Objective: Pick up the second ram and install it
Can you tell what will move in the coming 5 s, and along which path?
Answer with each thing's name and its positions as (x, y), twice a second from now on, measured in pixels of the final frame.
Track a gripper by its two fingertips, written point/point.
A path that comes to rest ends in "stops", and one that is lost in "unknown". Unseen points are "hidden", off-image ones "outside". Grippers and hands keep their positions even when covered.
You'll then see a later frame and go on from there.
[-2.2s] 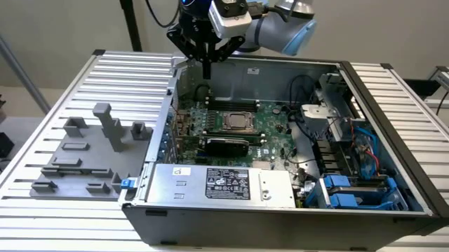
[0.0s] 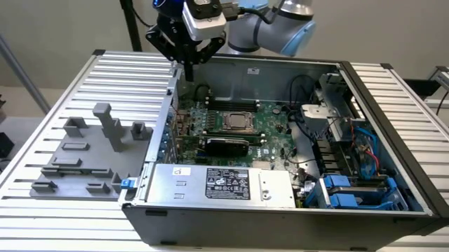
gripper: (192, 78)/(192, 78) (180, 80)/(180, 80) (167, 82)/(167, 82) (154, 84)/(153, 84) (140, 86)/(140, 86) (126, 88)/(126, 88) (112, 90)/(111, 90) (97, 92)/(97, 92) (83, 95)/(83, 95) (69, 98)/(69, 98) (56, 100)/(56, 100)

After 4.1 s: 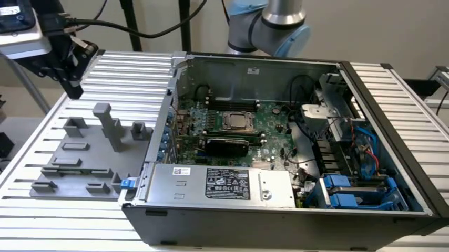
gripper: (80, 96)/(80, 96) (67, 98)/(66, 98) (56, 100)/(55, 100) (56, 100)/(55, 100) (56, 100)/(55, 100) (56, 100)/(55, 100) (56, 100)/(55, 100) (56, 100)/(56, 100) (56, 101)/(56, 101) (57, 102)/(56, 102) (58, 104)/(57, 104)

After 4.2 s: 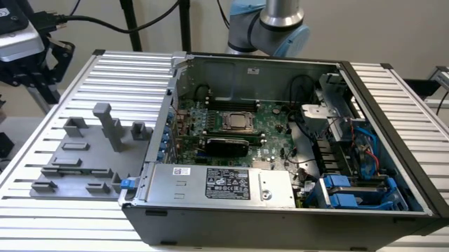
gripper: (56, 101)/(56, 101) (57, 103)/(57, 103) (58, 105)/(58, 105) (59, 107)/(59, 107) (60, 109)/(59, 109) (61, 110)/(60, 110) (61, 111)/(61, 112) (61, 112)/(61, 113) stops

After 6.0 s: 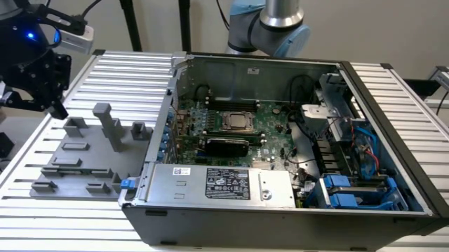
gripper: (62, 117)/(62, 117) (62, 117)/(62, 117) (58, 118)/(58, 119) (54, 120)/(54, 120) (54, 120)/(54, 120) (53, 120)/(53, 121) (57, 116)/(50, 127) (59, 118)/(51, 132) (60, 123)/(53, 136) (62, 126)/(54, 140) (63, 130)/(56, 144)

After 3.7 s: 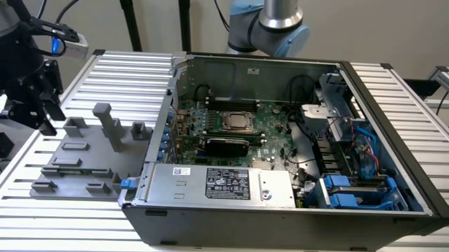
gripper: (60, 120)/(52, 134) (61, 124)/(53, 138) (63, 128)/(55, 142) (64, 132)/(57, 145) (66, 135)/(59, 149) (68, 138)/(61, 152) (69, 141)/(62, 155) stops

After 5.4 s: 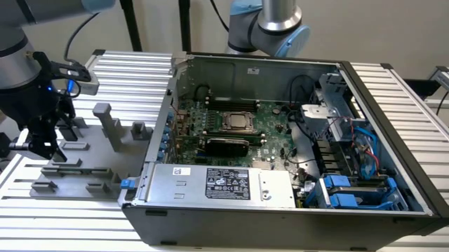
gripper: (72, 141)/(62, 161) (73, 144)/(63, 163) (74, 147)/(65, 166) (75, 149)/(66, 169) (76, 152)/(67, 171) (78, 155)/(69, 173) (80, 157)/(70, 176) (82, 159)/(73, 178) (83, 162)/(75, 179) (83, 165)/(77, 177) (83, 167)/(78, 176)

